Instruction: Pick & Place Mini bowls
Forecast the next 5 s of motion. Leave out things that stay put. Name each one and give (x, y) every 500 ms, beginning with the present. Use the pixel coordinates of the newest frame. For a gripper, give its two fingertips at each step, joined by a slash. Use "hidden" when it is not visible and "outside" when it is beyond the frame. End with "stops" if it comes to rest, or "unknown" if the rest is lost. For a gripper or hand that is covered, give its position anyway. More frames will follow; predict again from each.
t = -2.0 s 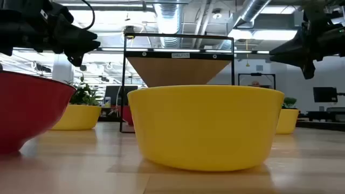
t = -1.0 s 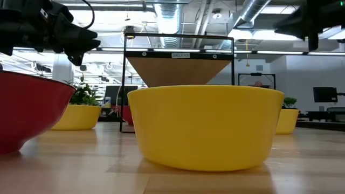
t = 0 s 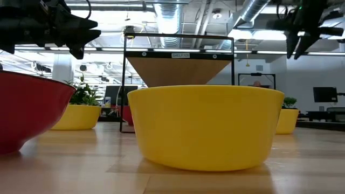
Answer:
robot's right gripper: (288, 60)/(293, 61) (280, 77)/(288, 77) (267, 94)/(280, 95) (268, 97)/(281, 97) (263, 96)/(276, 96) (256, 94)/(269, 95) (258, 109)/(271, 111) (264, 101)/(276, 104) (272, 108)/(285, 109) (276, 109)/(283, 110) (279, 117)/(286, 117)

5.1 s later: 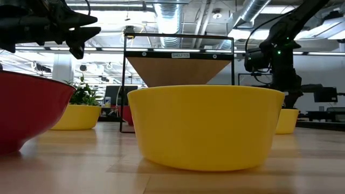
small red bowl: hidden hidden hidden hidden (236, 72) (216, 38) (204, 10) (197, 6) (190, 15) (183, 25) (177, 36)
robot's left gripper: (102, 30)/(98, 22) (102, 29)/(98, 21) (102, 29)/(98, 21) (102, 28)/(98, 20) (101, 19)/(97, 11) (104, 14)/(101, 4) (121, 14)/(119, 5) (122, 16)/(120, 7) (123, 20)/(121, 12) (123, 20)/(121, 12) (122, 24)/(121, 15)
robot's right gripper: (278, 116)/(286, 117) (276, 116)/(281, 116) (275, 114)/(276, 114) (271, 101)/(271, 101) (246, 71)/(246, 71) (225, 48)/(225, 48) (212, 18)/(212, 18) (210, 13)/(210, 13) (204, 12)/(204, 12) (197, 27)/(197, 27) (190, 44)/(190, 44)

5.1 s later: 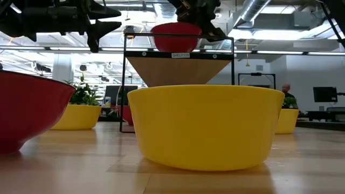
small red bowl: (176, 38) (176, 39) (175, 40) (175, 40) (175, 43) (175, 43) (180, 44) (186, 44) (186, 44) (185, 44) (182, 43)
robot's right gripper: (189, 45)/(189, 45) (188, 45)/(188, 45) (188, 47)/(188, 47) (187, 49)/(187, 49) (187, 48)/(188, 50) (185, 47)/(190, 52) (202, 48)/(209, 55) (207, 40)/(213, 45) (212, 57)/(217, 59) (210, 56)/(214, 59) (202, 52)/(207, 55)

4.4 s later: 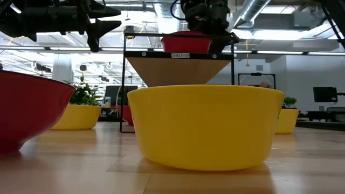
robot's right gripper: (210, 56)/(214, 59) (205, 53)/(210, 56) (202, 52)/(207, 55) (218, 56)/(222, 58) (220, 47)/(224, 50) (266, 67)/(271, 68) (285, 87)/(292, 87) (282, 108)/(288, 108) (280, 112)/(287, 112) (279, 120)/(287, 120) (283, 120)/(286, 120)

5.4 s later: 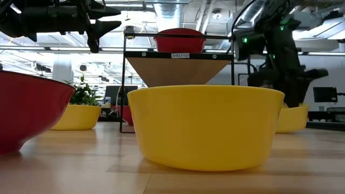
small yellow bowl: (286, 119) (263, 59) (255, 22) (238, 10) (218, 4) (199, 2) (185, 15) (182, 32) hidden hidden hidden
robot's right gripper: (295, 112)/(296, 112) (278, 58)/(278, 58) (269, 27)/(269, 27) (265, 22)/(265, 22) (236, 13)/(236, 13) (205, 6)/(205, 6) (197, 29)/(197, 29) (191, 48)/(191, 48) (188, 63)/(188, 63) (188, 66)/(188, 66) (189, 70)/(189, 70)

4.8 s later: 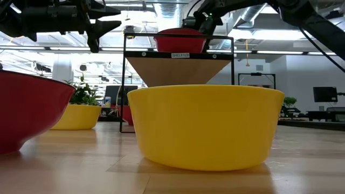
robot's right gripper: (189, 70)/(189, 70) (189, 70)/(189, 70) (189, 70)/(189, 70) (188, 70)/(189, 70) (187, 69)/(190, 71) (190, 56)/(192, 58) (211, 26)/(213, 28) (222, 3)/(223, 5) (216, 16)/(217, 19) (224, 38)/(225, 41) (247, 21)/(247, 25)

